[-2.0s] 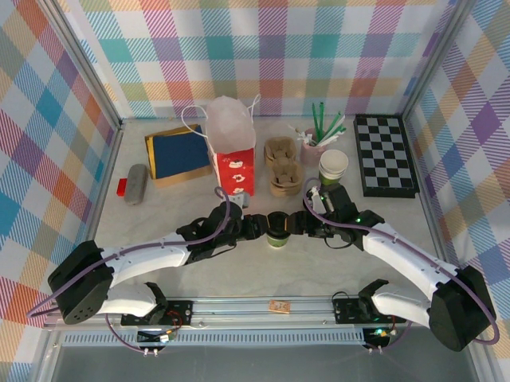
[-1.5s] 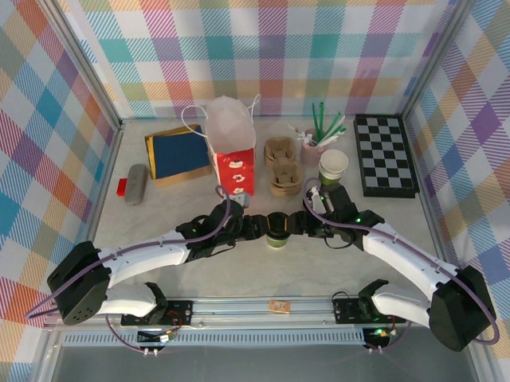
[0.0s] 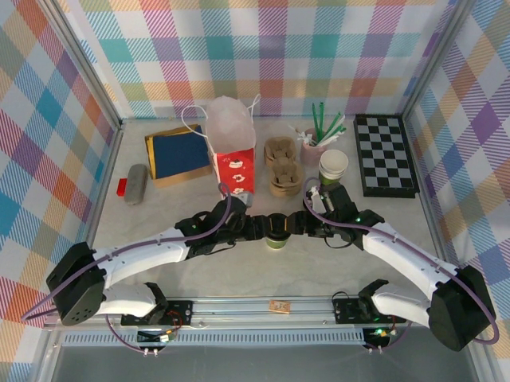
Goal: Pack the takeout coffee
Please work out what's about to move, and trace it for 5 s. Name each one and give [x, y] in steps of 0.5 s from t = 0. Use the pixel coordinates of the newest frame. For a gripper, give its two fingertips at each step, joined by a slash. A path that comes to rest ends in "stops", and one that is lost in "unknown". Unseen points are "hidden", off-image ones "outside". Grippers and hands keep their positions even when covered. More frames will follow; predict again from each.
green coffee cup with black lid: [277, 230] [277, 230] [277, 229] [279, 228] [281, 227] [282, 226] [285, 224] [289, 222] [293, 220] stops
robot's left gripper: [257, 226]/[270, 225] [258, 228]/[271, 227] [263, 229]/[272, 228] [266, 229]/[274, 228] [268, 228]/[275, 226] [269, 228]/[275, 226] [271, 226]/[277, 225] [276, 223]/[284, 222] [281, 222]/[288, 220] stops
robot's right gripper: [287, 225]/[301, 227] [287, 225]/[300, 226] [286, 225]/[298, 226] [287, 224]/[299, 225] [288, 223]/[300, 224] [288, 222]/[301, 224] [290, 221]/[303, 223] [296, 219]/[309, 221] [300, 216]/[312, 219] stops

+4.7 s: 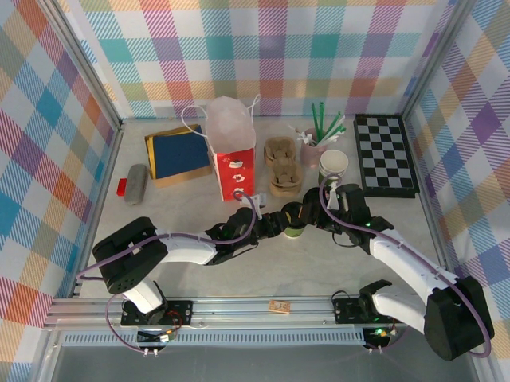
robot's left gripper: [281, 222]/[289, 220] [283, 221]/[292, 219] [284, 221]/[295, 219] [284, 224]/[298, 221] [286, 227]/[300, 225] [282, 223]/[298, 222] [279, 221]/[297, 219] [273, 211]/[293, 209] [223, 197]/[242, 193] [198, 212]/[217, 206] [195, 214]/[215, 208]
robot's right gripper: [301, 215]/[312, 218] [303, 212]/[315, 216] [305, 211]/[317, 215] [305, 211]/[321, 215] [307, 211]/[324, 215] [304, 208]/[322, 212] [303, 203]/[320, 207] [300, 188]/[319, 188] [281, 184]/[295, 173] [272, 170]/[281, 154] [269, 190]/[277, 175]

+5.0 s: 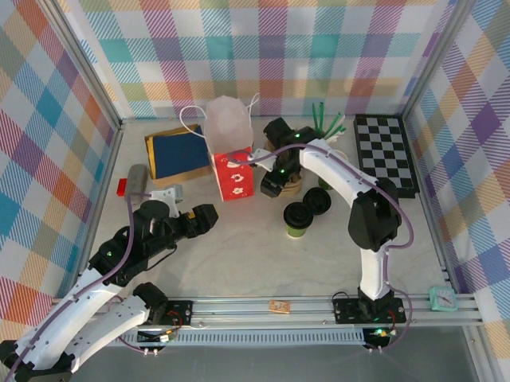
robot's right gripper: [269, 191]/[277, 175] [272, 186]/[280, 172] [272, 187]/[279, 176] [272, 187]/[278, 177] [274, 186]/[278, 180] [276, 184]/[277, 182] [277, 173]/[278, 172] [275, 172]/[276, 171] [273, 181]/[276, 177] [271, 187]/[278, 170] [279, 177]/[281, 155]

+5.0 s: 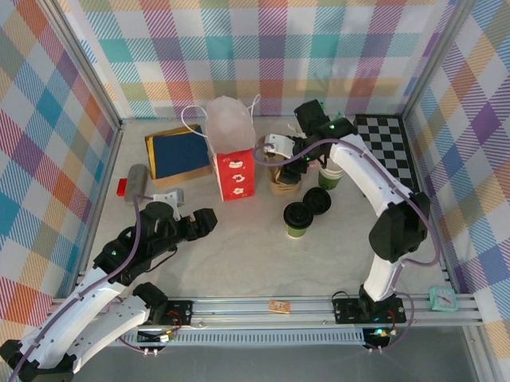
brown pulp cup carrier: [281, 161] [282, 161] [282, 161] [282, 161] [282, 161] [281, 159] [281, 158] [284, 160] [297, 169] [303, 175] [302, 179]
red paper bag: [231, 148] [231, 148] [231, 148] [231, 148] [231, 148] [231, 148] [231, 148] [231, 148] [231, 148] [230, 149] [226, 160]
robot's left gripper: [192, 219]/[213, 213] [190, 218]/[211, 213] [190, 218]/[212, 212] [190, 218]/[212, 212] [191, 218]/[212, 211] [190, 218]/[212, 211] [189, 215]/[210, 209] [190, 195]/[212, 189] [193, 148]/[216, 138] [200, 143]/[208, 141] [197, 149]/[198, 149]
robot's right gripper: [279, 177]/[282, 155] [276, 171]/[276, 152] [277, 170]/[278, 151] [277, 170]/[278, 153] [278, 167]/[278, 156] [277, 166]/[277, 157] [276, 159]/[277, 151] [279, 158]/[283, 151] [295, 165]/[301, 157] [300, 173]/[306, 167] [299, 177]/[304, 171]

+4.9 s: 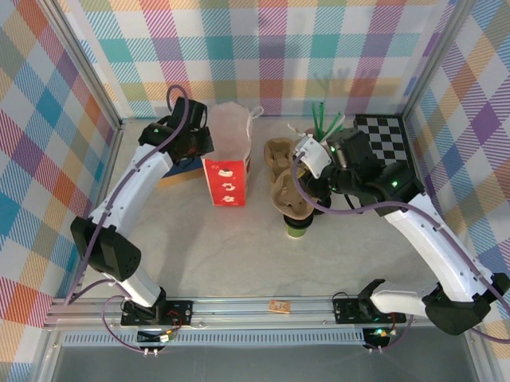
brown pulp cup carrier: [302, 179] [300, 180] [301, 180] [284, 173] [251, 172] [228, 182] [228, 191] [228, 194] [228, 201] [228, 208] [229, 215]
red paper bag: [227, 154] [224, 184] [226, 201] [228, 208] [228, 209] [227, 209] [227, 209] [228, 209] [228, 214] [228, 220] [228, 225]
robot's left gripper: [200, 145]/[200, 145] [193, 179]/[193, 179] [194, 203]/[195, 203] [194, 207]/[202, 204] [188, 209]/[208, 202] [173, 198]/[194, 190] [176, 187]/[191, 179] [187, 183]/[191, 182] [188, 188]/[190, 187] [186, 192]/[187, 191] [188, 197]/[189, 197]
robot's right gripper: [299, 177]/[304, 171] [298, 179]/[303, 172] [301, 178]/[307, 171] [285, 170]/[291, 162] [246, 167]/[250, 160] [224, 181]/[227, 173] [225, 188]/[228, 180] [228, 187]/[231, 180] [229, 194]/[231, 188] [232, 206]/[235, 200] [230, 212]/[232, 205]

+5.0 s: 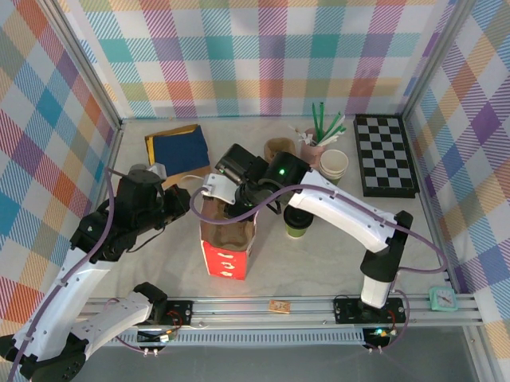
robot's right gripper: [230, 212]/[232, 205] [230, 216]/[231, 209] [232, 219]/[234, 212] [235, 222]/[236, 216] [237, 227]/[238, 221] [235, 230]/[237, 223] [234, 230]/[236, 222] [234, 231]/[236, 223] [234, 232]/[235, 223] [233, 236]/[237, 218] [231, 234]/[235, 214]

